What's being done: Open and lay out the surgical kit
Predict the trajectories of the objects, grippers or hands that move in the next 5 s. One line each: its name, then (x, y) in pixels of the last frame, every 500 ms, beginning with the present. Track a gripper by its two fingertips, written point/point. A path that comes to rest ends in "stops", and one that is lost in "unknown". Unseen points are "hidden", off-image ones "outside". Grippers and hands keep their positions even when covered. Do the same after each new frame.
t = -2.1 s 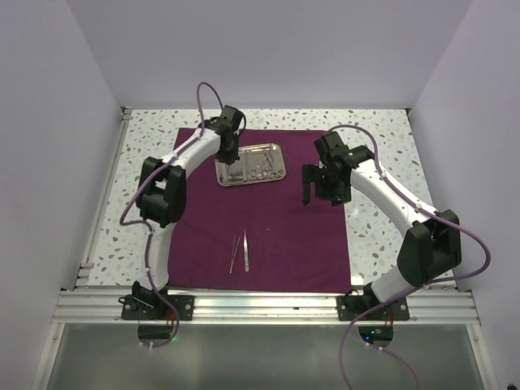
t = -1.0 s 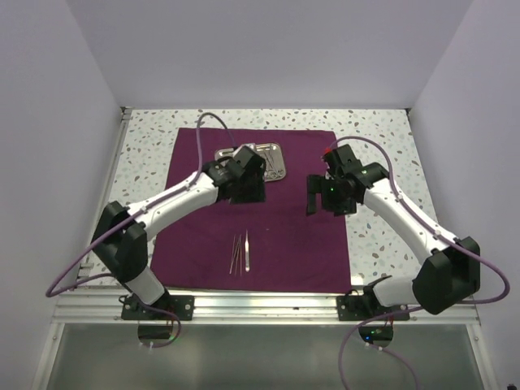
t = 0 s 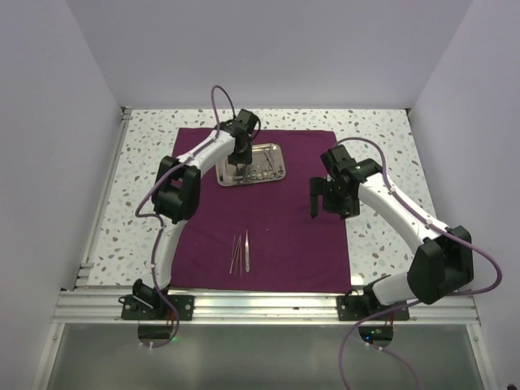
steel scalpel handle: (245, 166) (245, 166) (245, 166) (241, 166) (220, 170) (196, 226) (201, 249) stops
robot's left gripper: (238, 164)/(245, 164) (235, 155)/(242, 155) (237, 152)/(241, 152) (240, 152)/(240, 152) (225, 156)/(225, 156) (197, 205)/(197, 205) (189, 226)/(206, 225) (214, 173)/(231, 173) (236, 168)/(247, 170) (237, 172)/(248, 173) (236, 178)/(242, 178)
robot's right gripper: (313, 216)/(340, 217) (313, 213)/(339, 214) (312, 213)/(339, 214) (312, 213)/(339, 213) (309, 210)/(336, 211) (304, 208)/(330, 209) (304, 213)/(329, 213) (309, 217)/(335, 217) (315, 218)/(341, 219) stops

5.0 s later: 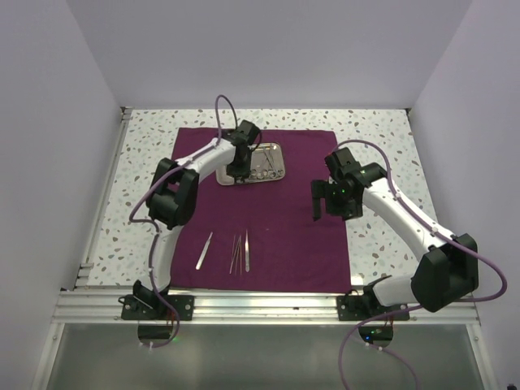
robot's left gripper: (236, 177)/(243, 178) (239, 178)/(245, 178) (243, 177)/(243, 177) (239, 175)/(239, 175) (209, 207)/(209, 207) (193, 253)/(194, 253) (198, 220)/(211, 219) (241, 172)/(251, 173) (243, 172)/(251, 172) (244, 171)/(252, 171) (238, 170)/(247, 170)

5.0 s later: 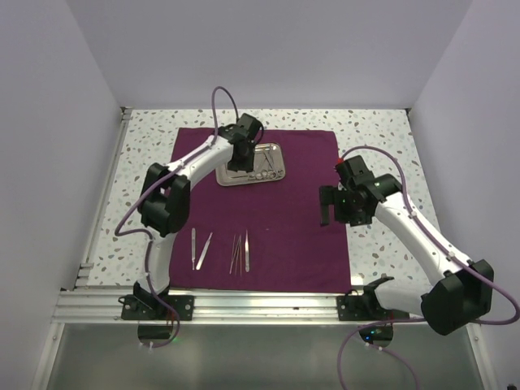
robot's left gripper: (238, 170)/(247, 171) (236, 177)/(244, 178) (241, 176)/(249, 177) (245, 174)/(252, 174) (247, 171)/(250, 171) (248, 169)/(248, 169) (236, 157)/(236, 157) (209, 182)/(209, 182) (198, 253)/(209, 252) (189, 250)/(218, 245) (184, 250)/(214, 246)
robot's right gripper: (322, 224)/(350, 224) (323, 227)/(351, 227) (324, 227)/(351, 227) (323, 228)/(351, 228) (325, 227)/(352, 227) (326, 225)/(354, 225) (323, 224)/(351, 223) (319, 220)/(346, 220) (300, 183)/(326, 186) (269, 149)/(290, 152) (263, 159)/(281, 160)

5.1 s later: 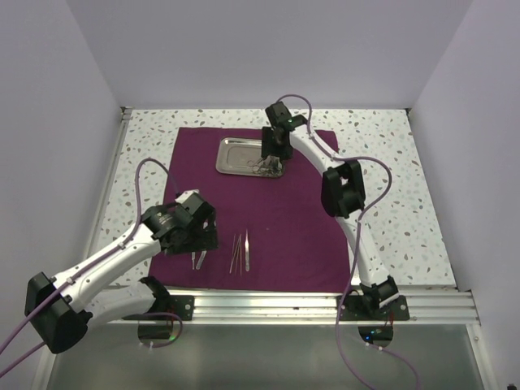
steel surgical scissors: (271, 162) (273, 162) (282, 168) (291, 175) (322, 247) (324, 262) stops
steel surgical scissors: (260, 160) (251, 162) (251, 162) (251, 162) (251, 162) (251, 162) (251, 160) (249, 158) (251, 158) (256, 159) (260, 160)
robot's left gripper: (183, 250)/(213, 246) (182, 248)/(211, 245) (183, 241)/(213, 239) (207, 195)/(236, 196) (233, 160)/(258, 164) (235, 165)/(258, 169) (243, 156)/(258, 159) (249, 148)/(254, 149) (251, 149)/(251, 149) (245, 143)/(245, 143) (242, 139)/(256, 138)
robot's right gripper: (265, 159)/(280, 160) (272, 159)/(272, 159) (272, 159)/(273, 159) (290, 170)/(290, 170) (321, 245)/(321, 245) (309, 252)/(336, 257) (311, 247)/(338, 253) (309, 242)/(337, 247) (309, 241)/(337, 245) stops

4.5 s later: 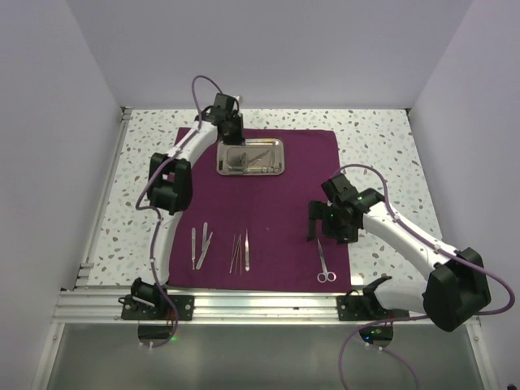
robot's left gripper: (245, 144)/(245, 144) (242, 138)/(255, 137) (257, 159)/(269, 162) (246, 158)/(255, 161) (253, 159)/(255, 160) (253, 156)/(253, 156) (246, 147)/(248, 147) (264, 156)/(274, 158) (255, 149)/(265, 152) (257, 151)/(267, 154) (259, 146)/(269, 150)
robot's right gripper: (308, 239)/(336, 242) (309, 238)/(336, 241) (310, 238)/(337, 241) (309, 238)/(337, 242) (308, 239)/(336, 243) (308, 239)/(336, 243) (309, 237)/(337, 241) (316, 246)/(344, 250) (318, 253)/(346, 257) (314, 251)/(343, 255) (314, 251)/(343, 254)

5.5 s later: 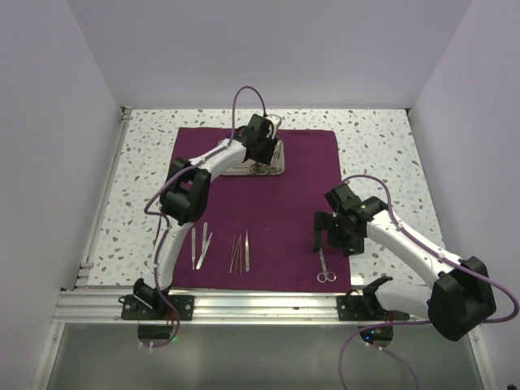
steel surgical scissors: (260, 159) (259, 159) (256, 158) (253, 158) (246, 160) (241, 161) (274, 205) (312, 249) (316, 258) stops
robot's left gripper: (260, 157)/(270, 160) (251, 147)/(260, 150) (246, 142)/(256, 144) (254, 144)/(254, 144) (250, 150)/(250, 150) (247, 149)/(247, 149) (270, 172)/(270, 172) (315, 232)/(315, 232) (308, 217)/(325, 216) (265, 151)/(279, 152) (265, 153)/(279, 157)
robot's right gripper: (314, 251)/(343, 254) (314, 251)/(343, 254) (313, 251)/(342, 254) (311, 248)/(339, 250) (308, 243)/(336, 245) (305, 239)/(333, 241) (311, 219)/(341, 223) (346, 210)/(380, 218) (350, 219)/(384, 225) (343, 214)/(376, 219) (339, 212)/(372, 216)

